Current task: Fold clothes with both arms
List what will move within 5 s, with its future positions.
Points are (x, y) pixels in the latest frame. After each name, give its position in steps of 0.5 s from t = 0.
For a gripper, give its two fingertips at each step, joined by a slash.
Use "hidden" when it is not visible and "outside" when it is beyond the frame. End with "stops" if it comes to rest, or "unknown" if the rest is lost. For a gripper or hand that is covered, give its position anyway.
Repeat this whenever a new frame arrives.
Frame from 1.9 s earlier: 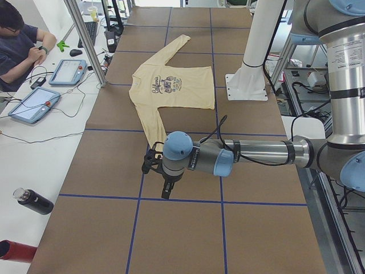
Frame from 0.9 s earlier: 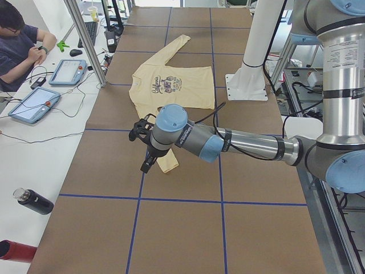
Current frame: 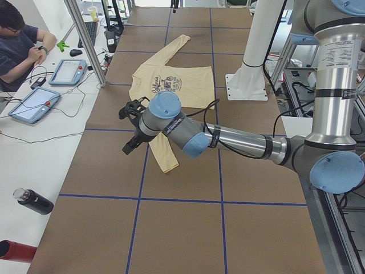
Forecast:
robot's right gripper: (174, 13)/(172, 8) (181, 25)/(179, 21) (182, 32)/(181, 28) (183, 36)/(181, 32) (184, 37)/(182, 33) (184, 37)/(183, 33) (183, 36)/(183, 35) (182, 35)/(182, 35) (175, 30)/(175, 30) (162, 38)/(162, 38) (151, 58)/(151, 58)

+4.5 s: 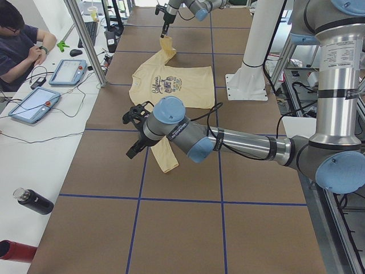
robot's left gripper: (132, 155)/(147, 141) (132, 155)/(147, 141) (132, 156)/(147, 142) (132, 156)/(147, 142) (133, 157)/(148, 143) (136, 160)/(151, 146) (141, 167)/(152, 153) (147, 169)/(156, 155) (154, 173)/(161, 159) (160, 175)/(165, 164) (162, 173)/(166, 165)
robot's right gripper: (162, 37)/(162, 37) (152, 57)/(152, 57) (148, 75)/(148, 75) (149, 84)/(151, 80) (147, 82)/(153, 74) (153, 68)/(157, 60) (165, 43)/(164, 36) (172, 29)/(170, 24) (177, 24)/(175, 19) stops

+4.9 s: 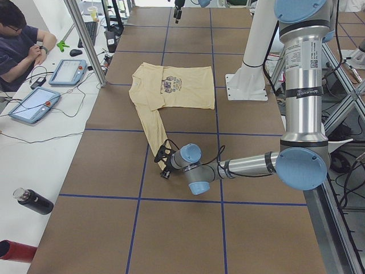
yellow long-sleeved shirt: (167, 96) (167, 96) (167, 95) (167, 94) (168, 92) (169, 89) stops
robot's left gripper: (162, 174)/(166, 165) (163, 171)/(166, 165) (165, 164)/(165, 164) (164, 149)/(164, 149) (154, 107)/(154, 107) (153, 69)/(153, 69) (152, 59)/(152, 59) (157, 58)/(156, 56) (160, 58)/(159, 50) (167, 72)/(168, 63) (184, 93)/(186, 82)
robot's right gripper: (177, 23)/(175, 18) (177, 23)/(175, 18) (176, 24)/(175, 18) (176, 24)/(175, 18) (176, 24)/(175, 18) (176, 24)/(174, 18) (176, 24)/(174, 19) (176, 24)/(174, 19) (173, 25)/(171, 20) (173, 34)/(173, 30) (190, 48)/(190, 43)

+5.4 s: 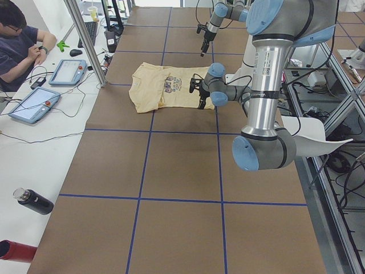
robot's left gripper: (198, 108)/(200, 96) (211, 112)/(210, 102) (214, 110)/(214, 105) (214, 109)/(214, 105) (214, 107)/(214, 107) stops
robot's right gripper: (201, 56)/(202, 50) (204, 58)/(205, 52) (205, 58)/(205, 52) (205, 59)/(205, 52) (205, 59)/(205, 53) (205, 63)/(205, 57) (208, 68)/(208, 61) (209, 69)/(208, 65) (208, 68)/(208, 66) stops

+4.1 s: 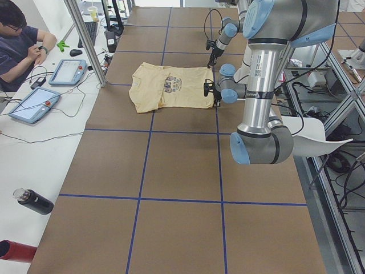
yellow long-sleeved shirt: (170, 87) (170, 86) (171, 85) (171, 84) (178, 86) (184, 87) (187, 88) (183, 88) stops
robot's left gripper: (214, 107)/(214, 107) (214, 106)/(214, 106) (214, 105)/(214, 105) (218, 91)/(218, 91) (235, 72)/(235, 72) (231, 79)/(231, 79) (203, 89)/(203, 88) (187, 86)/(187, 86) (176, 93)/(176, 93) (169, 105)/(169, 105) (168, 104)/(169, 98)
robot's right gripper: (208, 68)/(208, 66) (208, 68)/(208, 66) (209, 67)/(209, 67) (210, 58)/(210, 58) (227, 42)/(227, 42) (219, 46)/(219, 46) (192, 57)/(192, 57) (178, 53)/(178, 53) (174, 56)/(174, 56) (171, 63)/(171, 63) (168, 63)/(169, 60)

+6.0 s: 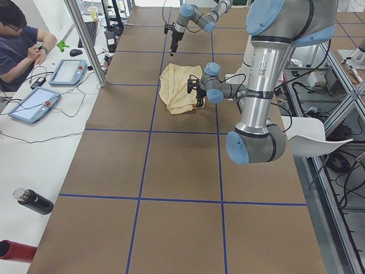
yellow long-sleeved shirt: (181, 88) (182, 88) (182, 89) (181, 89) (174, 93) (161, 102) (152, 108) stops
robot's left gripper: (197, 107)/(197, 98) (200, 108)/(200, 101) (201, 107)/(201, 103) (200, 106)/(200, 106) (175, 114)/(175, 114) (128, 114)/(128, 113) (114, 114)/(117, 110) (125, 119)/(132, 109) (129, 121)/(136, 111) stops
robot's right gripper: (171, 56)/(171, 49) (171, 56)/(171, 49) (171, 56)/(171, 49) (171, 56)/(171, 49) (171, 56)/(171, 50) (171, 57)/(171, 50) (171, 58)/(171, 51) (164, 71)/(167, 64) (167, 87)/(171, 81) (170, 90)/(172, 87) (171, 90)/(171, 88)

